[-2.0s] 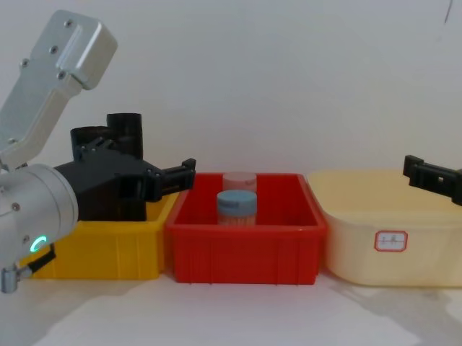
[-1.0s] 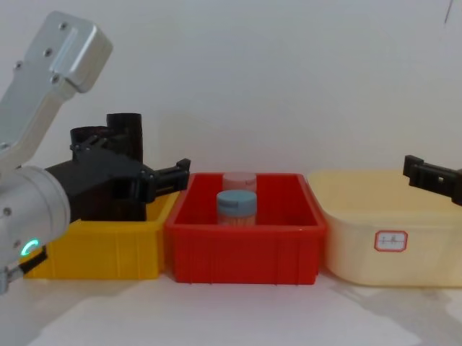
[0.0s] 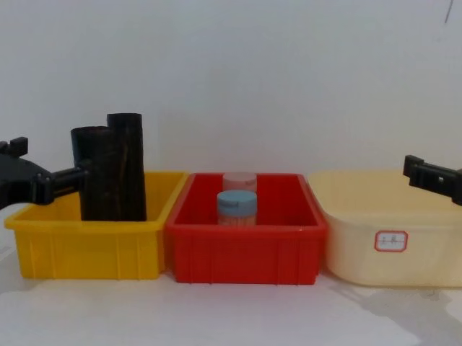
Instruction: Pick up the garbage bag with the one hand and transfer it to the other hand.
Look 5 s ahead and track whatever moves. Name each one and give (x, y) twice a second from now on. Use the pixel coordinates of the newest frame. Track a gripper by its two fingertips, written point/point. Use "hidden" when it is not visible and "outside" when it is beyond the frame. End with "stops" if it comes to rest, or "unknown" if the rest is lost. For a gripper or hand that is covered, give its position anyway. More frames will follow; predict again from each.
black garbage bag roll: (99, 191) (99, 191) (99, 191) (98, 190) (99, 174) (115, 96) (175, 38) (220, 51) (264, 65) (308, 78) (309, 78)
robot's left gripper: (28, 141)/(89, 164) (38, 136)/(96, 155) (58, 140)/(114, 155) (80, 146)/(122, 155) (94, 130)/(119, 135) (107, 42)/(131, 43) outside outside (292, 20)/(316, 15) (299, 27)/(324, 22) (301, 30)/(325, 25)
robot's right gripper: (405, 165)/outside (405, 165)/outside (405, 165)/outside (405, 165)/outside (405, 165)/outside (405, 165)/outside (405, 165)/outside (405, 165)/outside (405, 165)/outside (401, 163)/outside (350, 146)/(408, 127)

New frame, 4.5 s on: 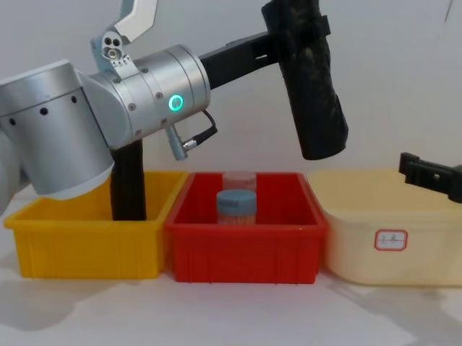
black garbage bag roll: (308, 78) (309, 78) (309, 79) (310, 79) (309, 79) (309, 79) (333, 78) (393, 78) (453, 77) (458, 184) (458, 207)
robot's left gripper: (299, 27)/(324, 22) (301, 30)/(325, 25) (302, 30)/(326, 25) (302, 30)/(326, 25) (302, 30)/(326, 25) (301, 30)/(326, 25) (291, 32)/(339, 23) (288, 33)/(341, 23) (288, 33)/(341, 23) (288, 33)/(341, 23) (259, 34)/(311, 24)
robot's right gripper: (401, 163)/outside (350, 146)/(408, 127) (309, 144)/(361, 122) (296, 132)/(346, 111) (281, 131)/(322, 113) (281, 129)/(306, 118) (287, 122)/(312, 112) (335, 111)/(361, 102) (425, 122)/(451, 113) outside outside

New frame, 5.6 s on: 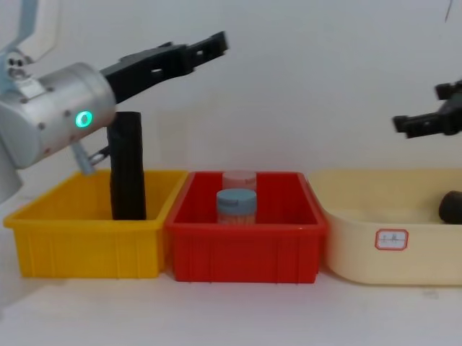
robot's left gripper: (170, 46)/(220, 38) (112, 62)/(163, 56) (93, 69)/(145, 64) (88, 71)/(140, 66) stops
robot's right gripper: (393, 125)/(433, 94) (311, 143)/(345, 114) (229, 153)/(262, 130) (193, 151)/(226, 135) (197, 169)/(228, 153) (218, 185)/(247, 166) (225, 194)/(253, 172) (212, 206)/(238, 182) (207, 206)/(234, 182) (210, 197)/(237, 175) (210, 208)/(237, 184)

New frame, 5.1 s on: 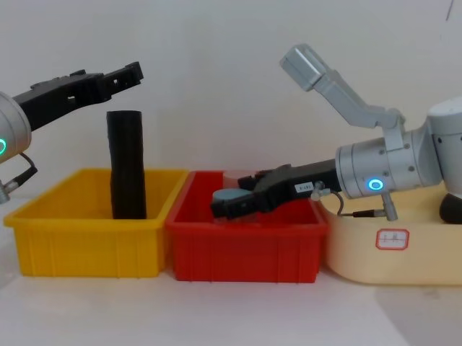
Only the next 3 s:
blue-lidded toothpick jar: (233, 223) (235, 221) (238, 187) (274, 126) (330, 147) (389, 189) (437, 223)
robot's right gripper: (211, 210)/(237, 185) (215, 202)/(233, 186) (218, 166)/(238, 152) (256, 96)/(277, 82) (333, 102)/(355, 86) (395, 165)/(420, 146) (405, 166)/(440, 141)

